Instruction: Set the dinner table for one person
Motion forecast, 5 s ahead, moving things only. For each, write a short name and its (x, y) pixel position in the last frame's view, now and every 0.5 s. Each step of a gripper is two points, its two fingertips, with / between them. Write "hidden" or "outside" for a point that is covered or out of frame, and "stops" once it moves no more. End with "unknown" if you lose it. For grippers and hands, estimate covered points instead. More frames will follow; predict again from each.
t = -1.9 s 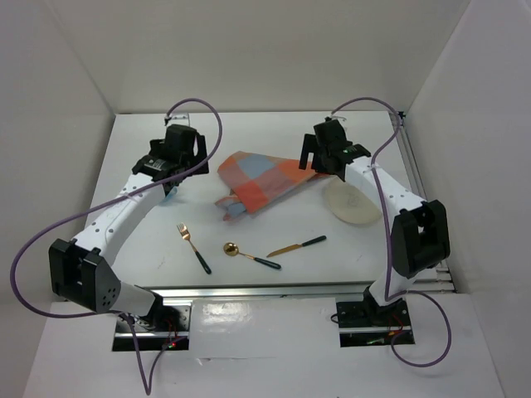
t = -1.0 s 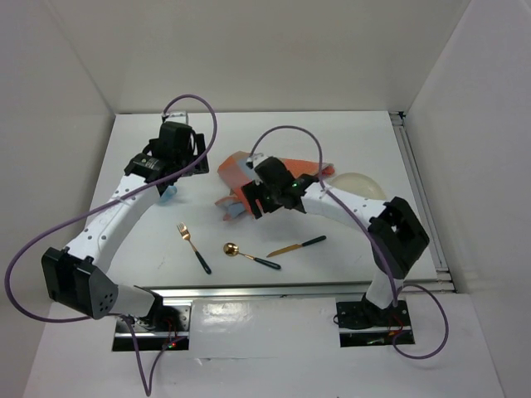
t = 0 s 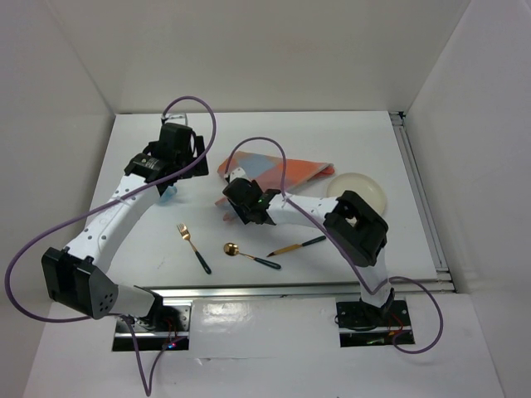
checked orange and blue placemat: (265, 180) (265, 180) (267, 182) (273, 178) (274, 176) (274, 176) (275, 176) (275, 176) (264, 168) (251, 158) (250, 145)
robot's left gripper: (174, 170)/(201, 166) (175, 172)/(202, 169) (189, 174)/(210, 173) (240, 202)/(250, 200) (253, 205)/(266, 200) (253, 195)/(263, 191) (253, 193)/(270, 186) (257, 195)/(271, 190) (260, 185)/(260, 185) (186, 123)/(186, 123) (162, 101)/(162, 101)
robot's right gripper: (248, 213)/(260, 205) (255, 203)/(255, 203) (278, 158)/(278, 158) (292, 149)/(292, 149) (295, 148)/(295, 148) (298, 145)/(298, 145) (299, 145)/(299, 145) (299, 145)/(299, 145) (302, 146)/(302, 146) (326, 123)/(326, 123) (337, 91)/(337, 91)

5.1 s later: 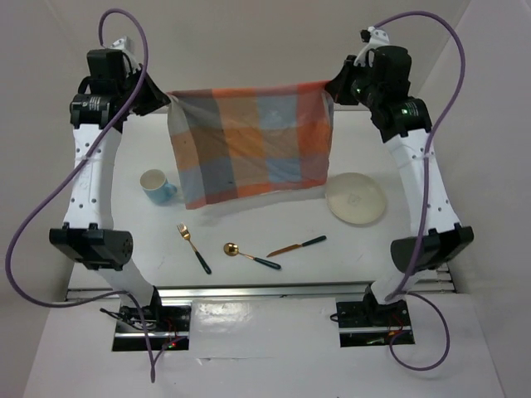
checked orange and blue placemat: (251, 141) (242, 106) (255, 150) (256, 159) (256, 159) (256, 168) (256, 179) (257, 182) (257, 183) stops
robot's left gripper: (167, 99)/(167, 99) (164, 81)/(164, 81) (156, 146)/(175, 133) (203, 147)/(203, 147) (222, 178)/(222, 178) (217, 190)/(217, 190) (211, 209)/(211, 209) (209, 220)/(209, 220) (207, 225)/(207, 225) (214, 202)/(214, 202) (212, 211)/(212, 211)
robot's right gripper: (329, 86)/(329, 86) (319, 70)/(319, 70) (312, 145)/(336, 146) (317, 153)/(317, 153) (303, 172)/(303, 172) (299, 196)/(299, 196) (304, 216)/(304, 216) (309, 219)/(309, 219) (312, 224)/(312, 224) (300, 208)/(301, 208) (297, 220)/(297, 220)

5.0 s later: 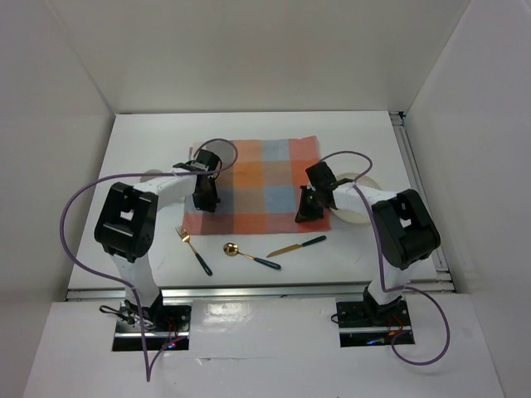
cream plate: (355, 198) (355, 198) (355, 198) (355, 198) (353, 195) (299, 179) (253, 169) (253, 185) stops
robot's left gripper: (212, 211)/(212, 211) (212, 196)/(214, 196) (205, 164)/(216, 162) (210, 177)/(220, 175) (211, 176)/(221, 174) (209, 164)/(219, 162) (176, 149)/(188, 144) (176, 154)/(188, 149) (170, 144)/(183, 139) (164, 136)/(177, 131) (157, 141)/(170, 136)
robot's right gripper: (297, 220)/(297, 220) (291, 201)/(296, 202) (332, 186)/(349, 196) (356, 209)/(366, 226) (356, 218)/(359, 223) (348, 176)/(348, 176) (279, 183)/(279, 183) (271, 186)/(287, 192) (220, 160)/(235, 159) (178, 187)/(192, 178) (170, 178)/(185, 173)

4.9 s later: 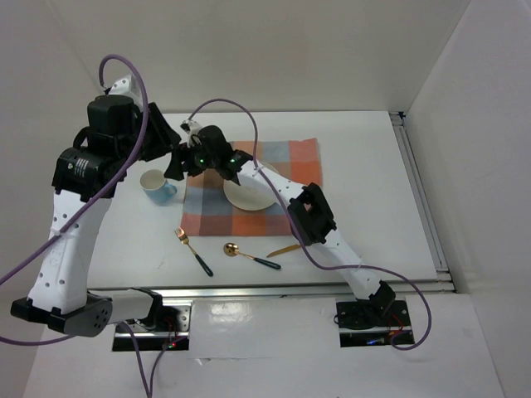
light blue mug: (157, 187) (157, 187) (157, 186) (155, 186) (172, 182) (261, 184) (268, 217) (262, 229) (265, 233) (265, 233) (265, 226)
robot's left gripper: (165, 141)/(179, 136) (141, 160)/(156, 153) (158, 179)/(176, 173) (163, 179)/(169, 176) (173, 163)/(174, 162) (281, 170)/(282, 170) (281, 219)/(283, 220) (272, 232)/(273, 232) (270, 224)/(283, 231) (248, 172)/(265, 174) (201, 160)/(217, 158)
robot's right gripper: (165, 175)/(180, 169) (228, 180)/(246, 178) (279, 163)/(301, 163) (293, 167)/(314, 169) (307, 166)/(329, 171) (363, 178)/(379, 196) (365, 182)/(382, 200) (360, 185)/(377, 203) (357, 184)/(375, 201) (307, 202)/(327, 208) (264, 226)/(283, 222)

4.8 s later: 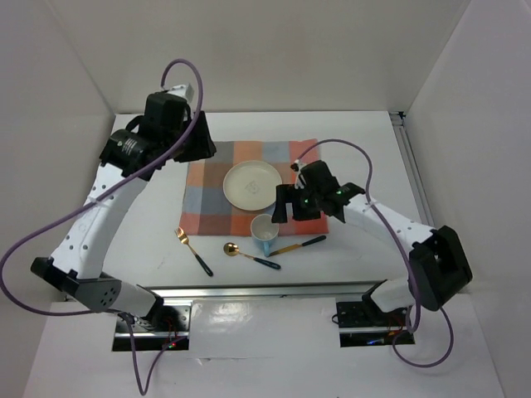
light blue mug: (265, 233) (266, 214) (290, 150) (298, 144) stops
gold fork with dark handle: (194, 252) (194, 252) (194, 252) (194, 252) (194, 252) (194, 252) (192, 252) (199, 225) (210, 184) stops
robot's left gripper: (200, 151)/(216, 149) (199, 161)/(214, 158) (197, 176)/(211, 173) (187, 220)/(201, 216) (177, 240)/(199, 231) (183, 263)/(198, 253) (194, 258)/(199, 255) (191, 222)/(192, 222) (208, 191)/(209, 191) (210, 188)/(210, 188) (199, 181)/(218, 182)
robot's right gripper: (273, 220)/(294, 218) (273, 223)/(273, 223) (302, 141)/(304, 141) (309, 147)/(311, 148) (298, 144)/(316, 147) (294, 127)/(319, 132) (294, 135)/(320, 140) (303, 158)/(330, 158) (263, 243)/(280, 231) (259, 264)/(271, 252) (262, 268)/(269, 260)

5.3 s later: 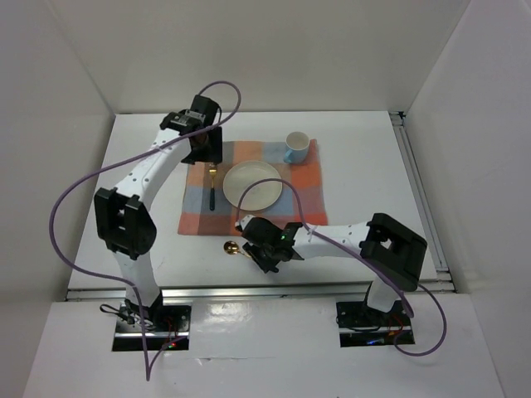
gold spoon with dark handle: (251, 257) (251, 249) (289, 196) (296, 193) stops
robot's left gripper: (194, 163)/(215, 163) (181, 149)/(203, 146) (174, 150)/(196, 146) (174, 153)/(197, 149) (177, 153)/(199, 149) (179, 155)/(201, 151) stops
robot's right gripper: (261, 267)/(266, 262) (261, 263)/(264, 260) (292, 206)/(296, 206) (290, 203)/(302, 205) (304, 211)/(317, 214) (289, 242)/(308, 238) (283, 248)/(303, 242) (279, 251)/(300, 246) (275, 265)/(295, 256) (259, 261)/(279, 250) (280, 242)/(305, 233)

